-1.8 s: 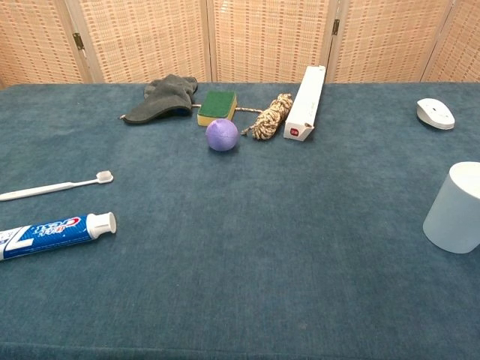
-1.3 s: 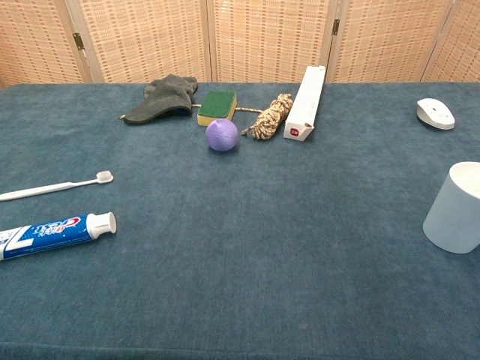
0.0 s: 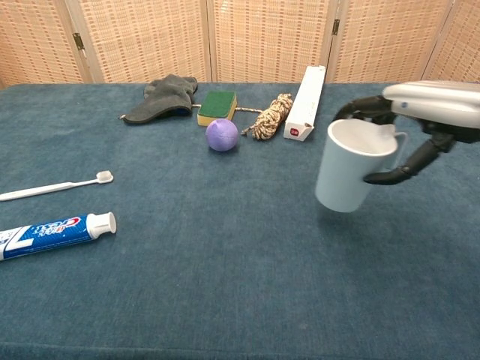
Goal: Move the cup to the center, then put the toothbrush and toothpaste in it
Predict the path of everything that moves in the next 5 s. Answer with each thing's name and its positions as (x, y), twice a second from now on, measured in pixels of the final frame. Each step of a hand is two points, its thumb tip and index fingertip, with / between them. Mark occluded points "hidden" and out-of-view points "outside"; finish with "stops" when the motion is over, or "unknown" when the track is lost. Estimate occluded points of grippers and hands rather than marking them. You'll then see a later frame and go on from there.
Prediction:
light blue cup: (354, 164) (249, 159) (210, 167) (200, 170) stops
left robot hand: outside outside outside outside outside (19, 151)/(36, 125) (49, 184)/(65, 158) (52, 201)/(66, 178) (53, 205)/(66, 184) (60, 202)/(68, 185) (63, 197)/(66, 186)
right robot hand: (365, 178)/(333, 124) (255, 171)/(232, 120) (216, 182)/(191, 124) (229, 169)/(197, 92) (306, 132)/(268, 41) (390, 123)/(348, 19) (413, 124)/(372, 18) (421, 122)/(383, 17) (425, 121)/(390, 16) (430, 119)/(396, 15) (432, 120)/(399, 16)

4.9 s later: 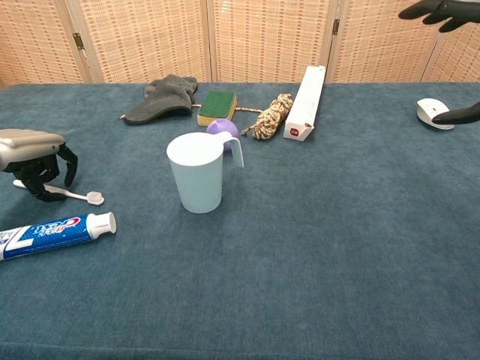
white toothbrush: (59, 191) (58, 190) (56, 188) (41, 148) (84, 84) (185, 69) (222, 75) (215, 112) (205, 160) stops
left robot hand: (65, 196)/(67, 186) (62, 196)/(63, 186) (61, 193)/(61, 185) (43, 153)/(41, 143) (85, 93)/(83, 80) (189, 75)/(185, 63) (226, 82)/(221, 73) (208, 100)/(210, 83) (153, 107)/(170, 81) (94, 151)/(118, 121) (71, 220)/(103, 182)
right robot hand: (433, 120)/(399, 16) (433, 121)/(400, 18) (435, 121)/(403, 18) (441, 113)/(411, 7) (449, 106)/(425, 0) (462, 96)/(451, 0) (463, 93)/(455, 0) (463, 92)/(456, 0) (464, 92)/(457, 0) (462, 94)/(457, 0) (461, 98)/(458, 1)

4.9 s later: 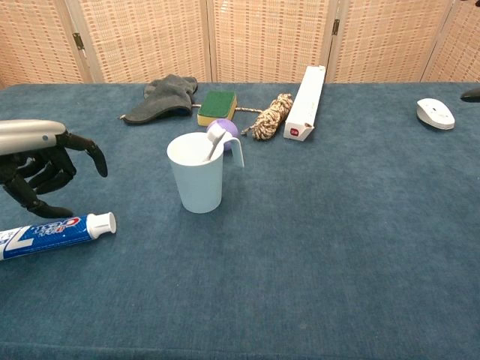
blue and white toothpaste tube: (49, 236) (49, 236) (48, 239) (53, 229) (89, 164) (80, 125) (37, 151) (21, 156) (13, 160) (9, 175) (4, 195)
left robot hand: (72, 214)/(104, 175) (67, 243)/(98, 205) (75, 258)/(98, 225) (88, 235)/(102, 206) (96, 147)/(101, 118) (61, 104)/(61, 82) (29, 129)/(33, 108) (0, 133)/(16, 114) outside outside outside

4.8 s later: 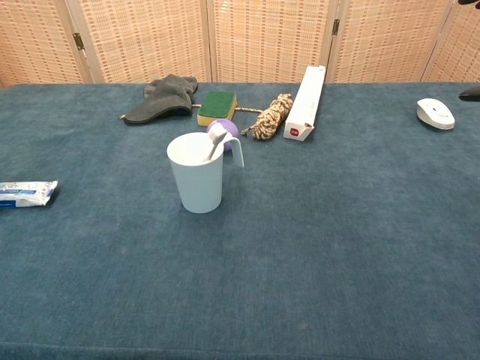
white toothbrush: (206, 160) (206, 160) (206, 160) (206, 160) (206, 160) (206, 160) (206, 160) (206, 160) (206, 160) (203, 161) (186, 160)
blue and white toothpaste tube: (4, 195) (4, 195) (4, 195) (6, 195) (36, 196) (55, 169) (64, 116) (89, 66) (154, 55) (192, 79) (189, 110)
left robot hand: outside outside (13, 203)/(35, 173) (21, 206)/(36, 180) (55, 207)/(67, 181) (68, 172)/(73, 137) (64, 106)/(62, 70) (79, 43)/(72, 17) (144, 18)/(132, 2) (190, 54)/(178, 18) (176, 87)/(174, 46)
right robot hand: (459, 96)/(458, 2) (462, 96)/(461, 3) (465, 96)/(464, 4) (466, 95)/(465, 2) (471, 92)/(472, 1) outside outside (471, 92)/(475, 0) (478, 89)/(478, 0) outside outside

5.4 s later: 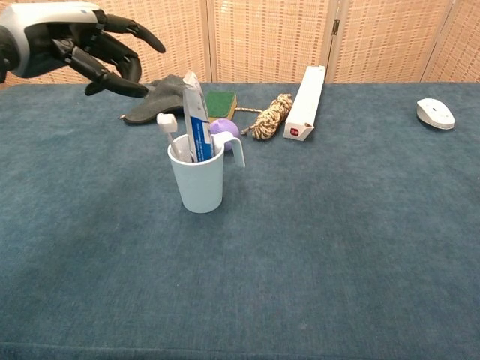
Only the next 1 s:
white toothbrush: (179, 155) (195, 160) (197, 160)
left robot hand: (147, 92)/(164, 51) (33, 96)/(44, 54) outside

